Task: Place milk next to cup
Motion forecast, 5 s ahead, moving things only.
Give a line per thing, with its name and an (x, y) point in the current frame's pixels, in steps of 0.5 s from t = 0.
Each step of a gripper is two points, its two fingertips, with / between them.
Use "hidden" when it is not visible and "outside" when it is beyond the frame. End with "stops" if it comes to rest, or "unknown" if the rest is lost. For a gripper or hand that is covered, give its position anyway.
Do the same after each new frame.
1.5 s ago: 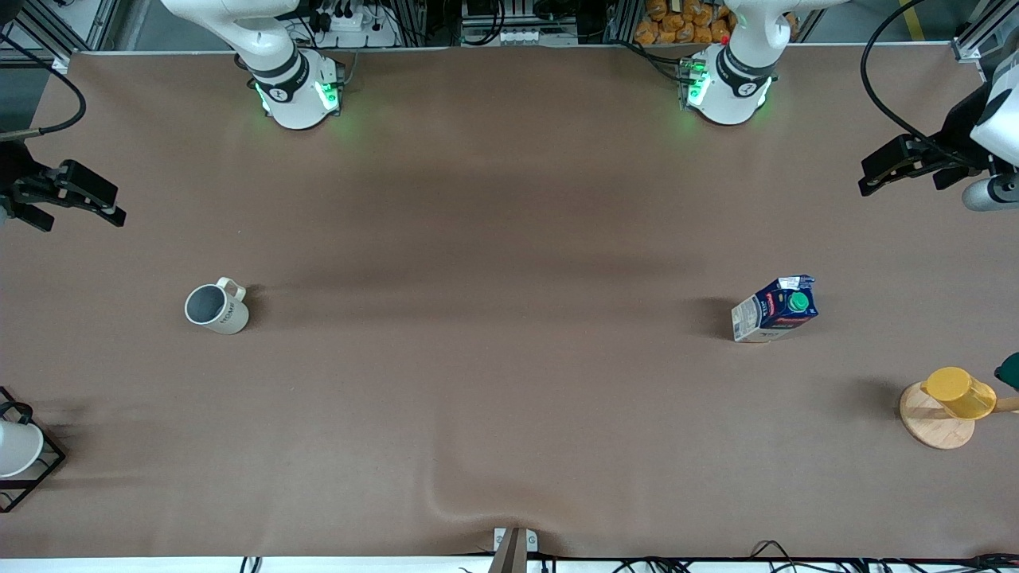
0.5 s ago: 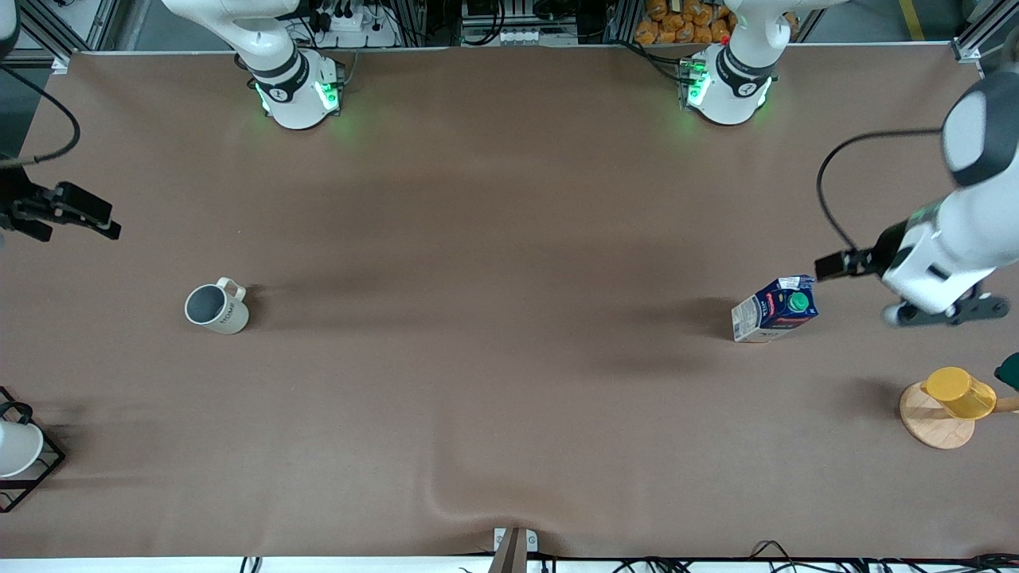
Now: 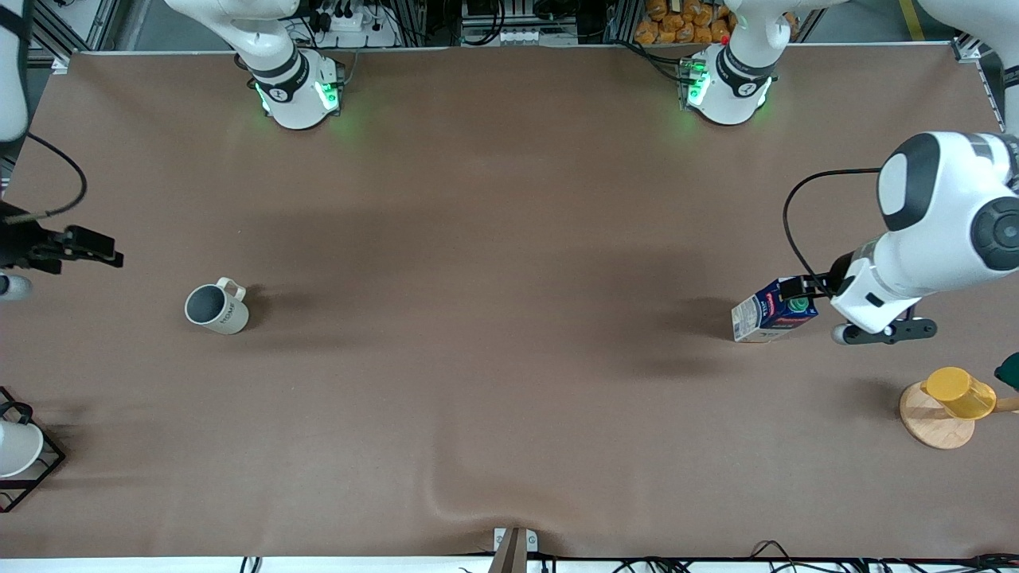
grey-white mug: (218, 307) (218, 307) (218, 307) (219, 307) (245, 306) (274, 304) (382, 300) (464, 308) (499, 311) stops
blue and white milk carton: (774, 310) (774, 310) (774, 310) (774, 310) (774, 310) (774, 311) (773, 312) (771, 305) (744, 291) (705, 275) (683, 266)
robot's left gripper: (787, 295)/(838, 290) (780, 296)/(830, 292) (777, 300)/(827, 295) (775, 300)/(823, 295) (776, 303)/(818, 299) (776, 305)/(811, 301) (783, 308)/(804, 306) (795, 298)/(817, 297) (749, 278)/(771, 280) (716, 260)/(738, 263) (672, 246)/(694, 248)
robot's right gripper: (61, 267)/(118, 261) (129, 297)/(177, 292) (160, 309)/(204, 303) (173, 317)/(202, 312) (197, 313)/(198, 312) (245, 304)/(247, 304) (367, 289)/(369, 290) (469, 290)/(470, 291) (486, 295)/(487, 296) (477, 290)/(493, 310) (403, 262)/(443, 289)

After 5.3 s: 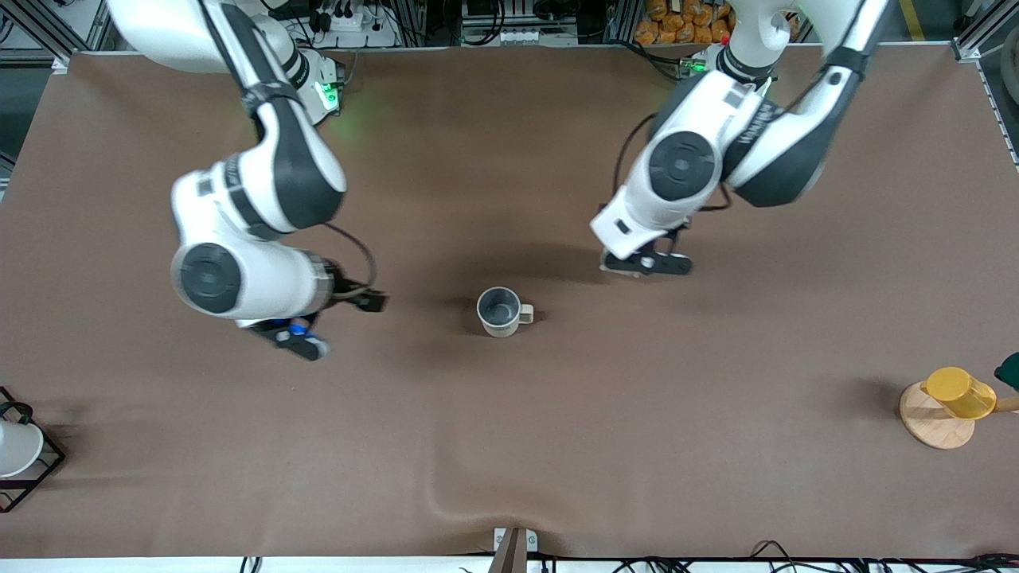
robot's left gripper: (626, 227)/(648, 229) (556, 213)/(576, 212) (510, 225)/(529, 223) (504, 240)/(523, 238) (503, 246)/(522, 244) (497, 252)/(520, 250) (478, 246)/(526, 243) (527, 224)/(585, 218) (729, 222)/(794, 210) (869, 206)/(940, 195) (884, 196)/(957, 188)
robot's right gripper: (333, 274)/(379, 295) (180, 297)/(233, 303) (77, 310)/(135, 301) outside/(58, 242) (6, 248)/(72, 235) (36, 250)/(102, 238) (35, 250)/(101, 238) (38, 249)/(108, 238) (34, 247)/(104, 236) (40, 244)/(109, 233) (41, 239)/(110, 229)

